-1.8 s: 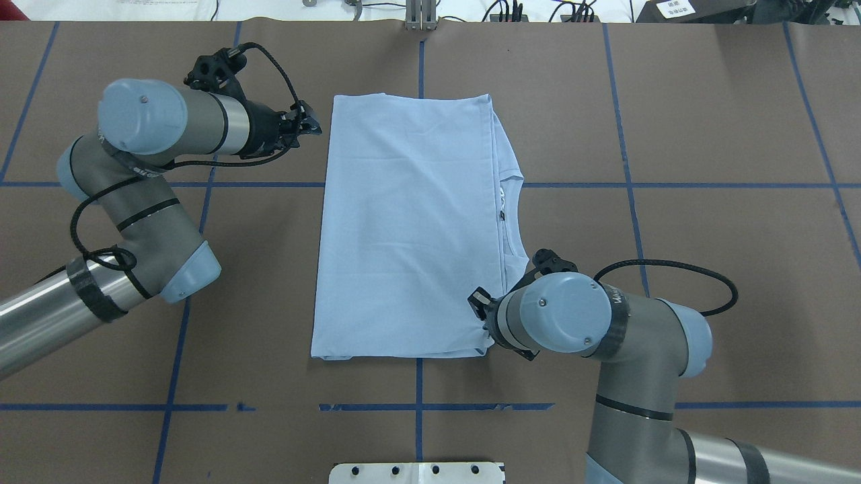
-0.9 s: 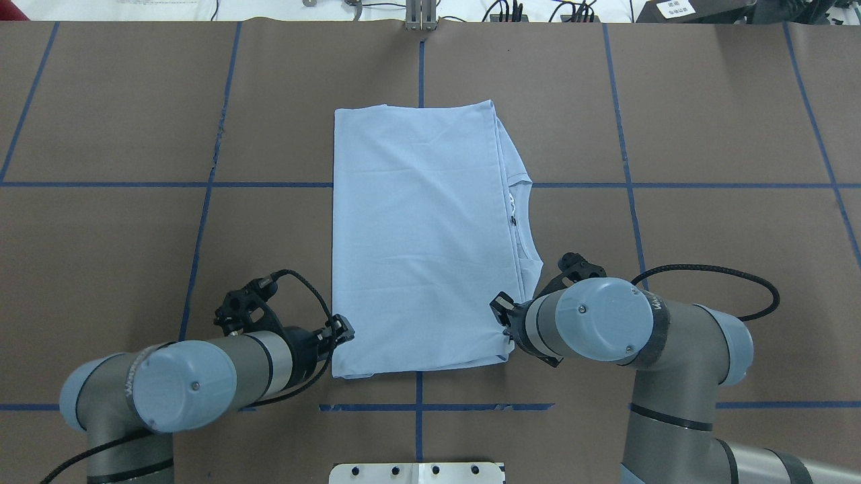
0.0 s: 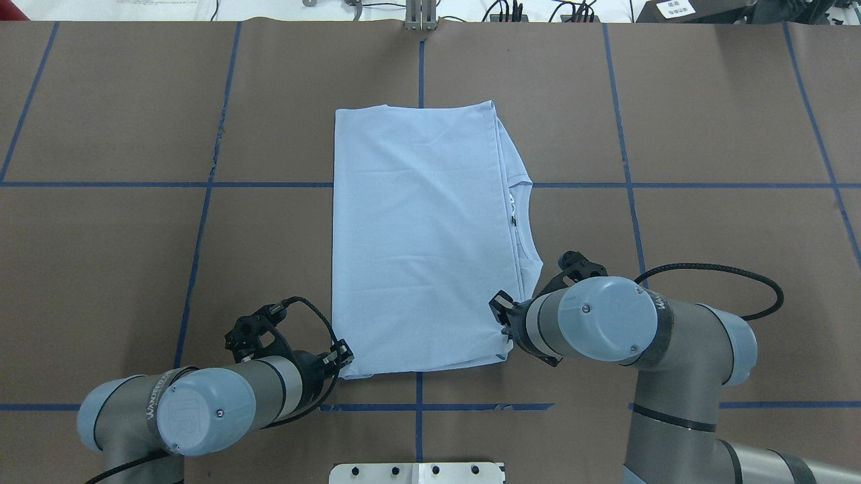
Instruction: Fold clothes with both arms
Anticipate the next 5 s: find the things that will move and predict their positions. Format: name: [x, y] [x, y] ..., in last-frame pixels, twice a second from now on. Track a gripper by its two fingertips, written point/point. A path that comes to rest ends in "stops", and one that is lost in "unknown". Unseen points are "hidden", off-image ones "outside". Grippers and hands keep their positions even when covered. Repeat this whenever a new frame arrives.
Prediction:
light blue t-shirt: [426, 241] [428, 243] [440, 257] [447, 240] [453, 223] [447, 217] [446, 212] [445, 211] [445, 211] [445, 207] [456, 182]
robot's left gripper: [330, 371]/[350, 357] [342, 368]/[346, 364] [358, 376]/[359, 375] [364, 310]/[365, 309] [356, 216]/[356, 215] [352, 165]/[353, 164] [321, 114]/[343, 105] [298, 125]/[344, 105] [292, 129]/[338, 109] [292, 132]/[338, 112] [314, 164]/[359, 144]
robot's right gripper: [507, 330]/[509, 332] [506, 330]/[508, 332] [524, 338]/[526, 341] [542, 287]/[544, 289] [527, 201]/[529, 203] [503, 160]/[505, 162] [493, 100]/[515, 117] [489, 111]/[527, 141] [466, 192]/[470, 195] [484, 161]/[484, 161] [513, 92]/[513, 92]

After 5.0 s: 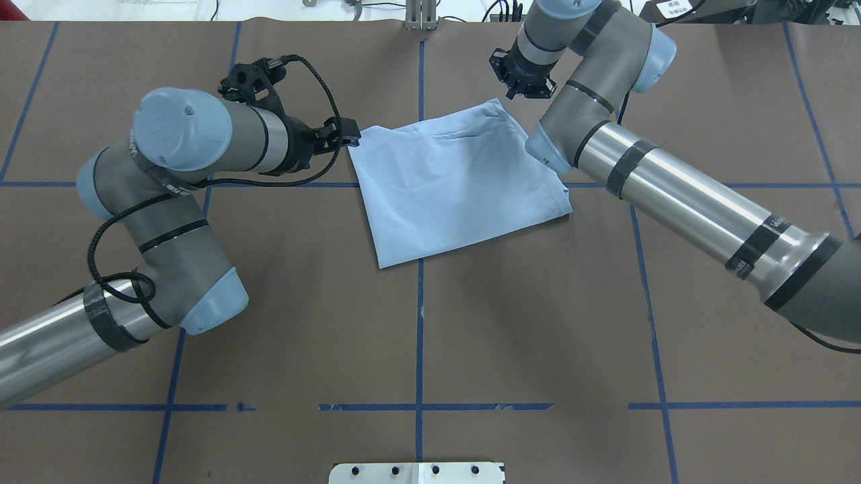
robot's left gripper: [311, 161]/[356, 141] [351, 179]/[395, 161] [261, 141]/[313, 142] [33, 93]/[85, 113] outside outside outside outside outside outside outside
robot's right gripper: [511, 95]/[511, 95] [571, 70]/[571, 70] [703, 107]/[719, 112] [835, 171]/outside outside outside outside outside outside stops

